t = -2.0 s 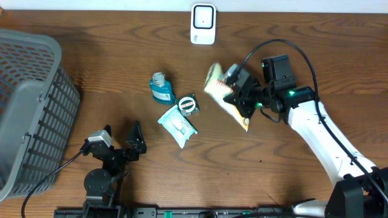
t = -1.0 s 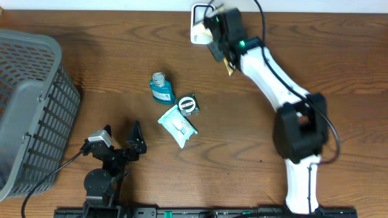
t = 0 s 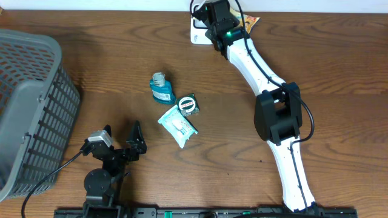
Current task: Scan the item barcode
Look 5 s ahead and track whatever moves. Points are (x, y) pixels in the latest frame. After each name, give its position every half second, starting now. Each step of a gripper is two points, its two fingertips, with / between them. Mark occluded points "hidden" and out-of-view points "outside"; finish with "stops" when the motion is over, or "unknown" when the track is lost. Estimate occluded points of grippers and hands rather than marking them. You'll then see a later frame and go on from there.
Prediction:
yellow snack bag: (235, 20) (253, 21) (271, 23) (296, 33) (351, 80) (384, 106) (383, 103) stops
robot's right gripper: (222, 20)/(222, 20) (222, 10)/(222, 10) (215, 15)/(215, 15) (307, 28)/(307, 28) outside outside (353, 12)/(382, 24) (224, 57)/(249, 58) (183, 99)/(206, 88) (179, 113)/(200, 100) (178, 108)/(200, 95)

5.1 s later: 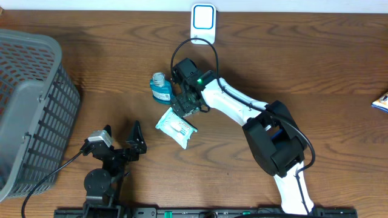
small dark green box: (189, 106) (188, 105) (192, 106) (198, 119) (204, 133) (209, 142) (213, 141) (217, 137) (217, 105) hidden hidden
robot's right gripper: (178, 108)/(200, 95) (183, 107)/(199, 99) (189, 106)/(203, 103) (208, 118)/(222, 117) (199, 135)/(214, 139) (199, 140)/(215, 145) (198, 138)/(213, 142) (205, 137)/(220, 141) (214, 105)/(230, 105) (197, 49)/(214, 48) (197, 4)/(215, 2)

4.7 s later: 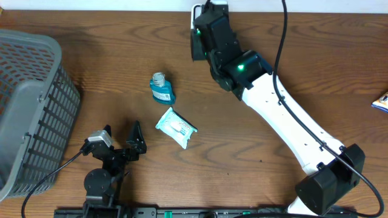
small dark green box: hidden hidden (199, 7) (201, 6) hidden hidden (364, 79) hidden (364, 79) stops
robot's right gripper: (196, 28)/(214, 27) (194, 3)/outside (192, 8)/(206, 4) (194, 5)/(208, 0) (247, 1)/outside (355, 46)/(372, 50) (365, 58)/outside (304, 18)/(327, 28) (189, 82)/(203, 59) (163, 99)/(170, 70) (152, 92)/(162, 65)

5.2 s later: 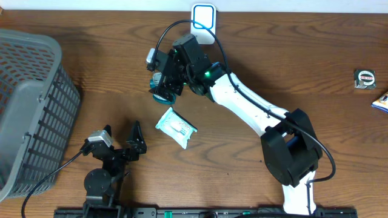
blue mouthwash bottle: (162, 89) (161, 88) (162, 90) (168, 95) (191, 109) (196, 113) (202, 98) hidden hidden (215, 18) (230, 23)
pale teal wipes packet: (176, 128) (176, 128) (177, 129) (179, 134) (180, 139) stops
robot's right gripper: (150, 90)/(161, 64) (151, 94)/(161, 69) (152, 84)/(157, 73) (164, 94)/(168, 89) (187, 105)/(191, 101) (194, 107)/(197, 105) (200, 92)/(204, 88) (218, 53)/(226, 48) (217, 21)/(225, 17) (206, 15)/(213, 10) (225, 20)/(231, 15)

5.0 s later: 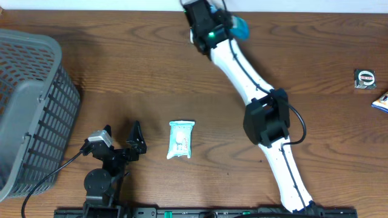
small dark green box: (364, 79) (364, 79) (364, 87) (363, 95) (363, 96) hidden hidden (363, 96) stops
blue mouthwash bottle: (230, 23) (315, 36) (346, 53) (376, 70) (368, 62) (365, 58) stops
pale teal wipes packet: (180, 139) (180, 139) (180, 139) (180, 139) (180, 139) (180, 139) (180, 139) (183, 138) (190, 135) (197, 131) (202, 126)
robot's right gripper: (225, 20)/(231, 15) (315, 27)/(323, 24) (368, 43)/(378, 43) (379, 47)/outside (366, 44)/(387, 55) (302, 45)/(320, 58) (211, 71)/(233, 76) (168, 113)/(196, 108) (171, 145)/(195, 137) (195, 123)/(212, 115) (201, 110)/(221, 103)

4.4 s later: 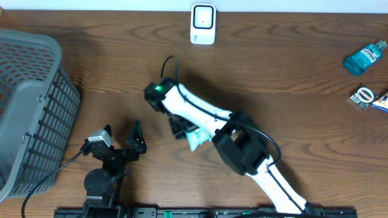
pale teal wipes packet: (196, 132) (201, 127) (206, 122) (208, 118) (195, 116) (186, 130) (184, 134) (185, 136) (189, 122) (197, 97) (205, 73)
robot's right gripper: (190, 133)/(207, 125) (202, 108)/(223, 99) (203, 121)/(218, 119) (213, 121)/(213, 121) (196, 117)/(196, 117) (188, 136)/(188, 136) (188, 142)/(188, 142) (188, 142)/(188, 142) (190, 142)/(190, 142) (192, 143)/(192, 143) (204, 79)/(204, 79)

